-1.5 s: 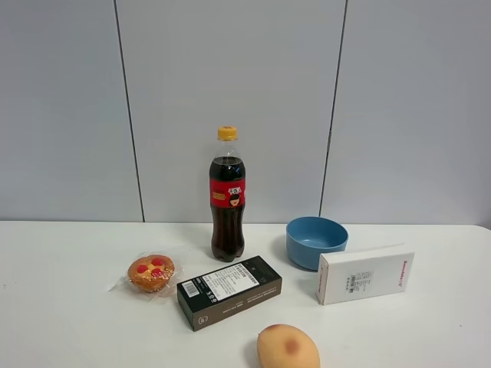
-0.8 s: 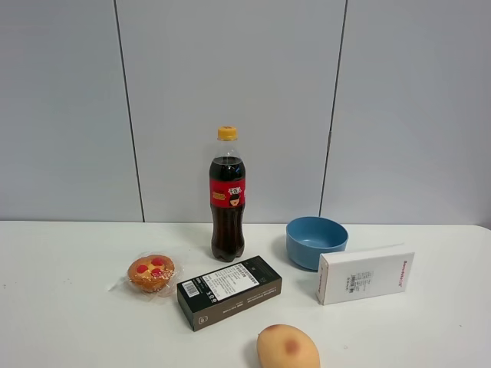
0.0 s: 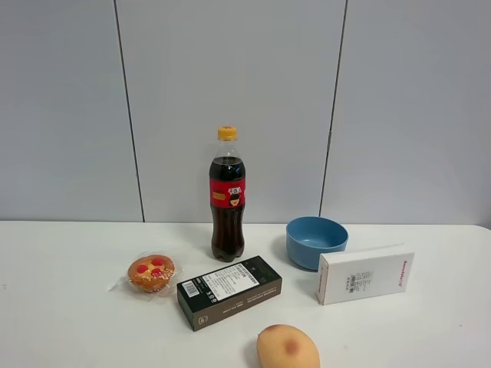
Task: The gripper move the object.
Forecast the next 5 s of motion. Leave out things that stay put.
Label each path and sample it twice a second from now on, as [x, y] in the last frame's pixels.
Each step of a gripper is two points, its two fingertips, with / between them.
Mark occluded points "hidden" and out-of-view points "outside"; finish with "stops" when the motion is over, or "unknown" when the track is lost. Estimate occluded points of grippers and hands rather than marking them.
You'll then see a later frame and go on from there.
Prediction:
tan potato with brown spots: [288, 353] [288, 353] [288, 353] [288, 353] [288, 353] [288, 353] [288, 353] [288, 353] [288, 353] [288, 353] [289, 342]
black robot gripper: outside outside [482, 26]/[489, 32] [411, 125]/[449, 117] [306, 264]/[353, 220] [274, 339]/[324, 287] [264, 366]/[317, 331] [263, 366]/[312, 333] [269, 366]/[308, 335] [276, 366]/[304, 339] [284, 359]/[297, 329]

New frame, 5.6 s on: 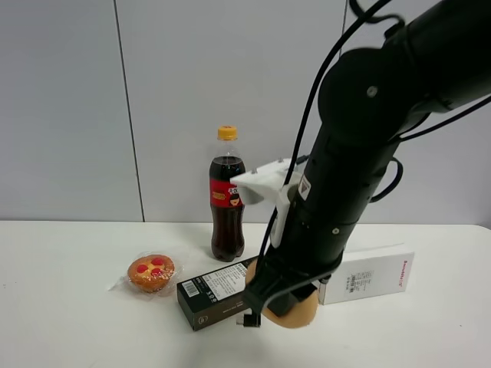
tan potato with brown spots: [282, 292] [212, 254] [142, 217] [137, 198] [159, 196] [169, 200] [167, 222] [167, 224] [167, 223] [170, 223] [172, 226]
black robot gripper: [279, 315]/[292, 278] [209, 274]/[222, 242] [138, 233]/[153, 206] [131, 211]/[147, 189] [153, 210]/[168, 189] [163, 218]/[176, 193] [163, 239]/[176, 215] [163, 242]/[175, 218] [164, 242]/[176, 217] [165, 243]/[179, 218] [164, 245]/[184, 219]

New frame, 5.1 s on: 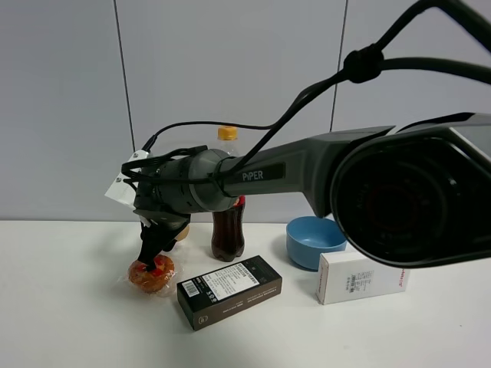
black robot gripper: [163, 245]/[185, 219] [159, 248]/[188, 219] [133, 223]/[174, 180] [77, 125]/[140, 79] outside outside outside outside outside outside outside

